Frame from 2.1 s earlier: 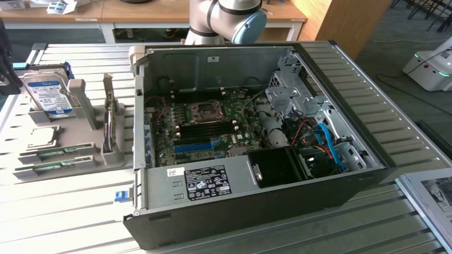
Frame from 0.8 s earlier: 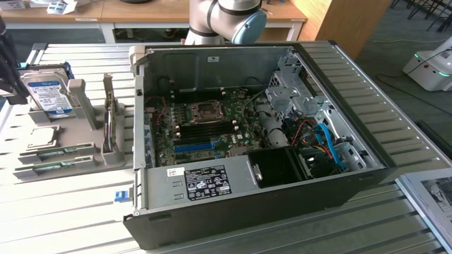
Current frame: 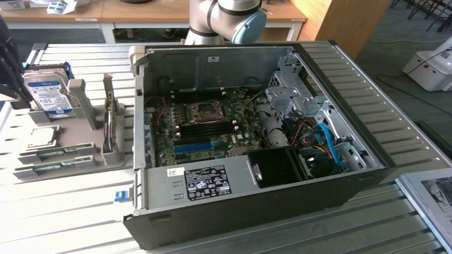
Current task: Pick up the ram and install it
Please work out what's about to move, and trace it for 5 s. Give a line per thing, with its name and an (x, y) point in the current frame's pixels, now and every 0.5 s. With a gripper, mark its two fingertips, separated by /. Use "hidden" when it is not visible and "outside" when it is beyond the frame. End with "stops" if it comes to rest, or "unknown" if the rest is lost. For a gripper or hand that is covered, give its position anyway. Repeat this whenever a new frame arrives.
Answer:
black robot gripper: (23, 108)/(30, 99) (25, 111)/(32, 102) (27, 113)/(34, 105) (29, 116)/(36, 108) (31, 119)/(38, 110) (33, 121)/(40, 113) (35, 124)/(42, 115) (37, 126)/(44, 118) (38, 128)/(46, 120) (40, 131)/(47, 122) (42, 133)/(48, 125)

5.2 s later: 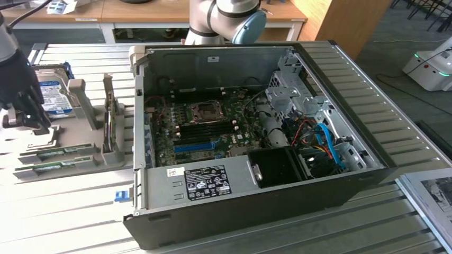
black robot gripper: (42, 134)/(49, 126) (44, 136)/(51, 128) (46, 138)/(52, 130) (46, 138)/(52, 130) (45, 140)/(52, 131) (44, 142)/(51, 133) (44, 143)/(50, 134) (44, 144)/(49, 135) (43, 145)/(49, 136) (42, 148)/(48, 138) (41, 150)/(47, 140)

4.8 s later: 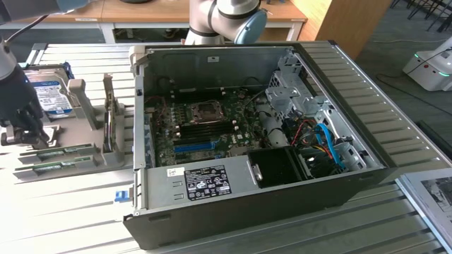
black robot gripper: (41, 149)/(47, 140) (40, 150)/(46, 141) (39, 152)/(45, 143) (38, 154)/(45, 145) (38, 155)/(44, 146) (38, 156)/(45, 147) (39, 157)/(45, 148) (39, 158)/(46, 149) (41, 159)/(47, 150) stops

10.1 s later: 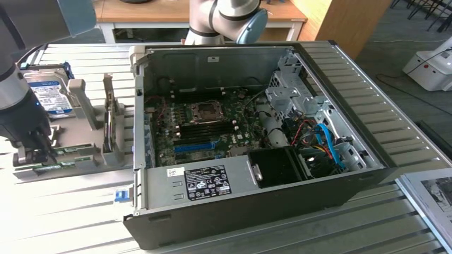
black robot gripper: (51, 164)/(56, 155) (54, 164)/(58, 155) (56, 164)/(61, 155) (58, 164)/(63, 154) (60, 163)/(64, 154) (61, 163)/(65, 154) stops

